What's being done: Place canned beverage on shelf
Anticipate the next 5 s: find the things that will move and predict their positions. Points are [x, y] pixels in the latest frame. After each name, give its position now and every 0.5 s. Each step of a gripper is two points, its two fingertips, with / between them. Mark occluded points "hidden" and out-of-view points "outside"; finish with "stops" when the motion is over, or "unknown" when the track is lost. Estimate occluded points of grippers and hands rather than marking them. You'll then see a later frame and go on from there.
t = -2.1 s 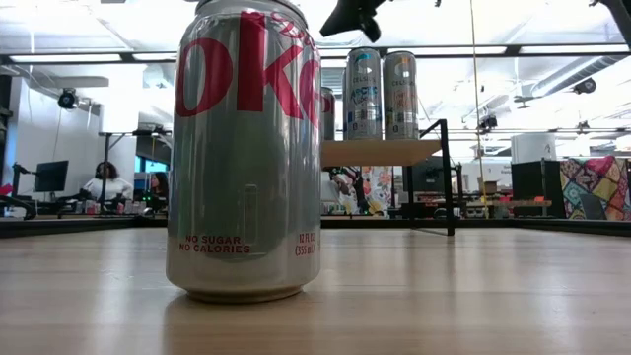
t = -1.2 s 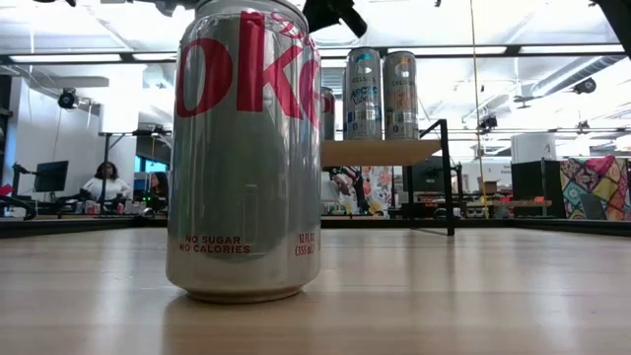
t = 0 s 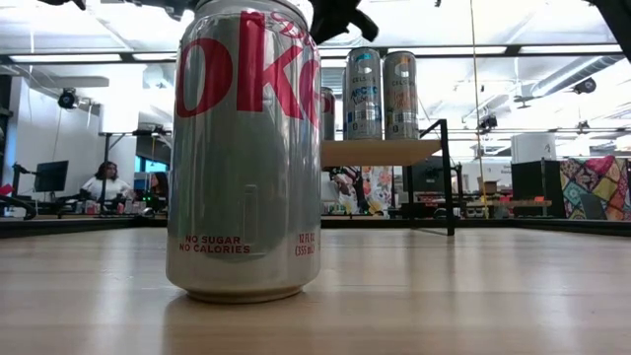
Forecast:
robot's left gripper: [239, 0]/[239, 0] outside [303, 7]/[303, 7] [310, 40]/[310, 40] [320, 64]/[320, 64] [322, 72]/[322, 72] [321, 73]/[321, 73] [320, 78]/[320, 78] [318, 82]/[318, 82] [319, 84]/[319, 84] [323, 71]/[323, 71]
robot's right gripper: [311, 47]/[311, 47] [338, 22]/[338, 22] [366, 57]/[366, 57] [383, 74]/[383, 74] [383, 75]/[383, 75] stops

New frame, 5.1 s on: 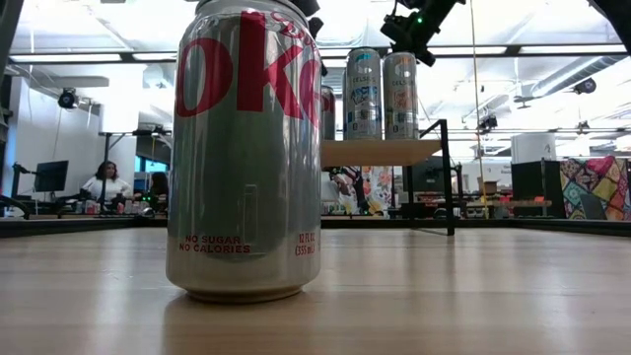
robot's left gripper: [324, 71]/[324, 71] [320, 84]/[320, 84] [322, 75]/[322, 75] [326, 72]/[326, 72] [327, 76]/[327, 76] [322, 69]/[322, 69] [318, 70]/[318, 70] [320, 68]/[320, 68] [320, 59]/[320, 59] [320, 23]/[320, 23] outside
robot's right gripper: [386, 78]/[386, 78] [386, 78]/[386, 78] [386, 78]/[386, 78] [386, 78]/[386, 78] [386, 78]/[386, 78] [386, 78]/[386, 78] [386, 78]/[386, 78] [386, 78]/[386, 78] [386, 78]/[386, 78] [377, 59]/[377, 59] [374, 8]/[374, 8]

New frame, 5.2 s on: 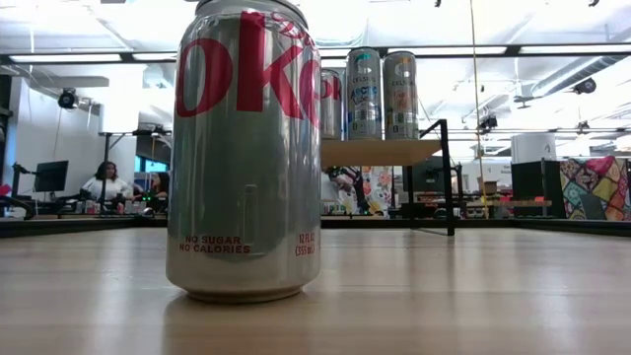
robot's right gripper: outside outside outside outside outside outside outside outside outside/[266, 32] outside/[252, 60] [255, 5]/[234, 87]

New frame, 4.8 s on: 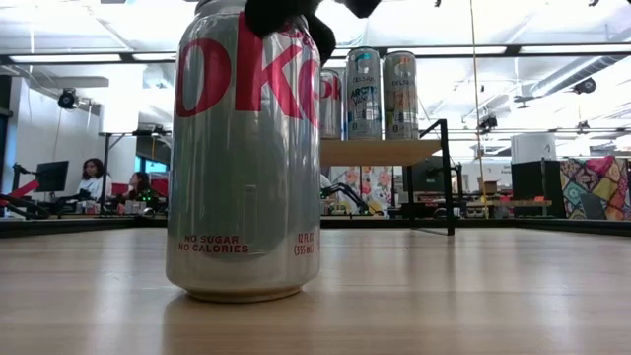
silver Diet Coke can: [246, 150] [245, 149] [277, 71] [278, 4] [298, 21] [338, 66] [335, 78] [331, 91] [328, 99] hidden hidden
robot's right gripper: [266, 8]/[243, 84] [247, 18]/[231, 81] outside/[258, 17] outside outside [342, 45]/[354, 50] [334, 57]/[345, 67] [319, 72]/[330, 81] [312, 70]/[322, 81] [312, 75]/[323, 86] [308, 87]/[319, 97]

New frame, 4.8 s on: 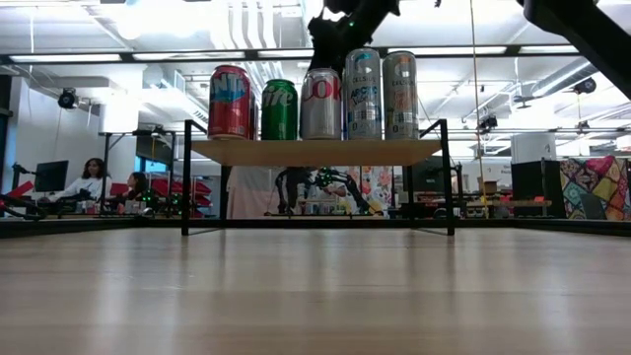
robot's right gripper: [309, 80]/[320, 91] [309, 88]/[319, 99] [310, 89]/[321, 100] [310, 89]/[321, 100] [310, 89]/[322, 101] [310, 89]/[320, 100] [310, 90]/[320, 100] [309, 89]/[318, 100] [310, 82]/[321, 91] [301, 65]/[309, 72] [317, 75]/[317, 75]

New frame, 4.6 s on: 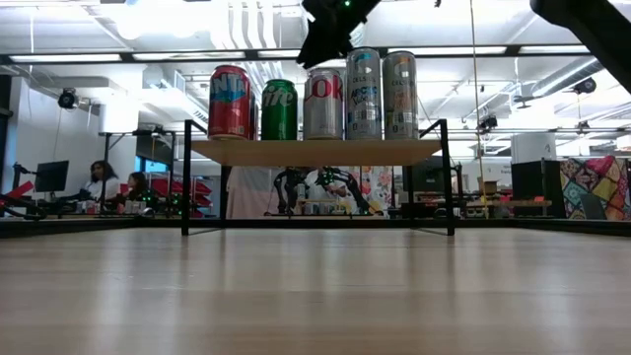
robot's left gripper: outside outside outside outside [300, 16]/[300, 16] [314, 52]/[314, 52] [323, 63]/[323, 63] [323, 77]/[323, 77] [319, 79]/[319, 79] [317, 75]/[317, 75] [316, 81]/[316, 81]
robot's right gripper: [300, 61]/[306, 66] [316, 76]/[316, 76] [317, 66]/[317, 66] [338, 14]/[338, 14] [362, 27]/[362, 27] [366, 45]/[366, 46] [381, 38]/[381, 38] stops

